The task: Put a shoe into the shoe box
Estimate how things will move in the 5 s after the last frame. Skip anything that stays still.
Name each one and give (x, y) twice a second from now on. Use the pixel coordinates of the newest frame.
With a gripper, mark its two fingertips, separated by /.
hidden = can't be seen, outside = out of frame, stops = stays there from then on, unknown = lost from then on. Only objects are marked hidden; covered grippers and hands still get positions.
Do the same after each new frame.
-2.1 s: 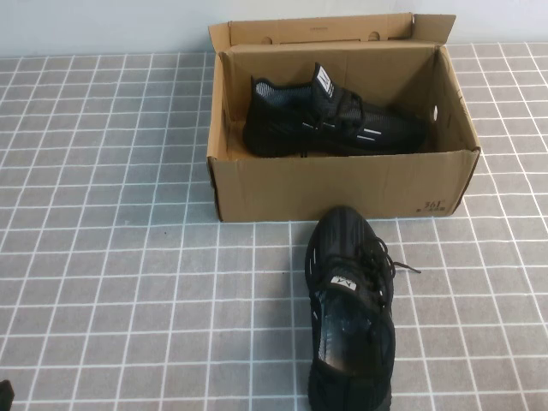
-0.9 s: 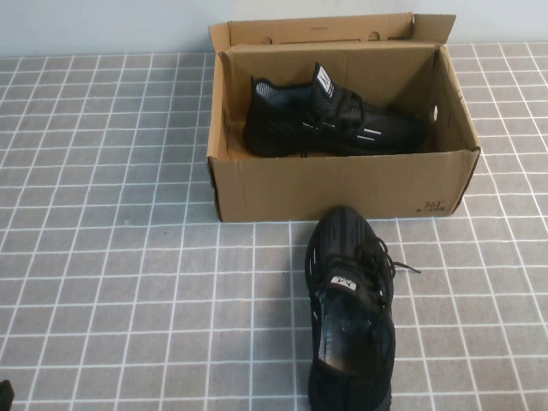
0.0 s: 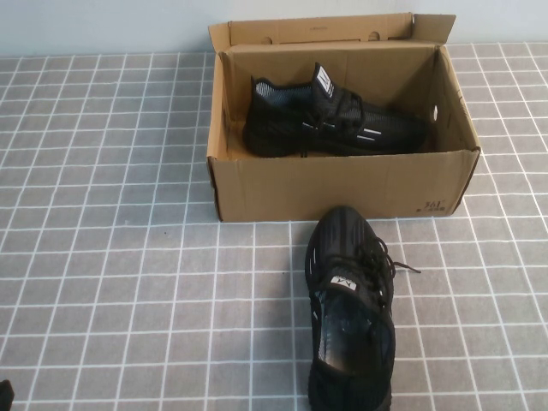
black sneaker: (350, 312) (350, 312) (350, 312) (350, 312) (350, 312) (350, 312) (350, 312) (354, 319) (382, 296) (405, 269) (396, 272)
robot's left gripper: (2, 390)/(2, 390) (2, 390)/(2, 390) (2, 390)/(2, 390) (2, 390)/(2, 390) (2, 390)/(2, 390) (2, 390)/(2, 390) (2, 390)/(2, 390) (2, 390)/(2, 390) (2, 390)/(2, 390) (2, 391)/(2, 391) outside
robot's right gripper: outside (504, 245)/(504, 245) (354, 303)/(355, 302) (343, 307)/(359, 269) (340, 301)/(355, 263) (348, 292)/(364, 256) (349, 289)/(357, 271) (354, 280)/(354, 279) (408, 239)/(409, 238) (402, 174)/(403, 173) (393, 180)/(394, 179)

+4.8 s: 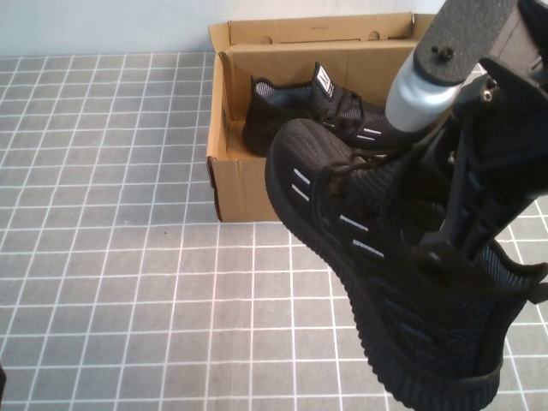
black sneaker: (402, 269) (387, 277) (385, 270) (384, 263) (408, 156) (376, 165) (366, 180) (369, 184) (375, 184) (381, 184) (389, 172)
robot's left gripper: outside outside (86, 261)/(86, 261) (187, 160)/(187, 160) (199, 98)/(199, 98) (208, 89)/(208, 89) (271, 103)/(279, 120) (299, 86)/(304, 143) (334, 119)/(335, 174) (341, 138)/(341, 189) (345, 148)/(345, 174)
robot's right gripper: (397, 177)/(398, 176) (381, 190)/(382, 189) (373, 196)/(373, 195) (375, 189)/(376, 188) (418, 83)/(419, 82) (353, 84)/(353, 83) (350, 112)/(350, 111) (356, 113)/(356, 111) (357, 113)/(357, 111) (359, 115)/(359, 114) (360, 118)/(360, 117)

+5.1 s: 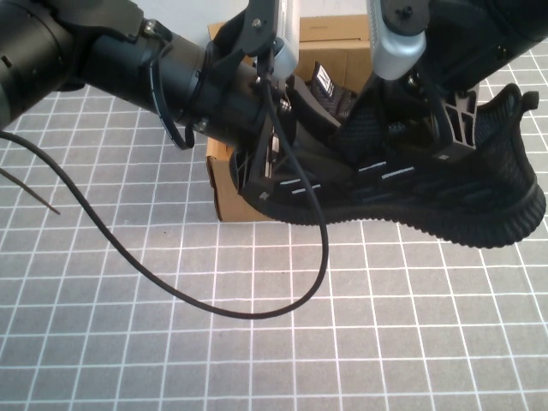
black sneaker: (390, 170) (379, 159) (368, 148) (341, 101) (356, 75) (350, 106) (346, 125) (345, 137) stops
robot's left gripper: (345, 150)/(345, 172) (345, 150)/(345, 153) (337, 142)/(337, 145) (318, 96)/(319, 98) (339, 67)/(340, 69) (335, 94)/(335, 96) (337, 118)/(337, 120) (336, 135)/(337, 137) (341, 135)/(342, 137) (342, 125)/(343, 127) (341, 140)/(341, 142)
robot's right gripper: (360, 118)/(360, 117) (358, 119)/(358, 117) (394, 113)/(406, 79) (516, 29)/(524, 19) outside outside outside outside outside outside outside

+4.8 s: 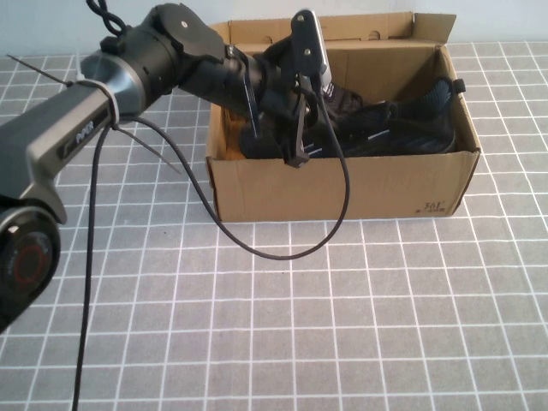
black sneaker: (350, 130) (345, 146) (354, 151) stops
robot's left gripper: (342, 129)/(342, 131) (339, 151)/(340, 152) (344, 148)/(345, 153) (358, 71)/(366, 103) (353, 30)/(355, 32) (303, 5)/(303, 5) outside (58, 191)/(58, 191) (73, 302)/(73, 302) (98, 355)/(98, 355) (72, 324)/(72, 324)

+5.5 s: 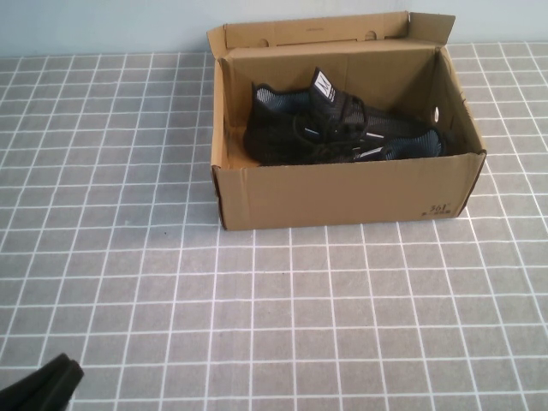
robot's left gripper: (70, 362)/(70, 362) (75, 367)/(75, 367) (75, 367)/(75, 367) (75, 367)/(75, 367) (74, 367)/(74, 367) (74, 367)/(74, 367) (76, 368)/(76, 368) (74, 368)/(74, 368) outside (16, 388)/(16, 388) (17, 392)/(17, 392)

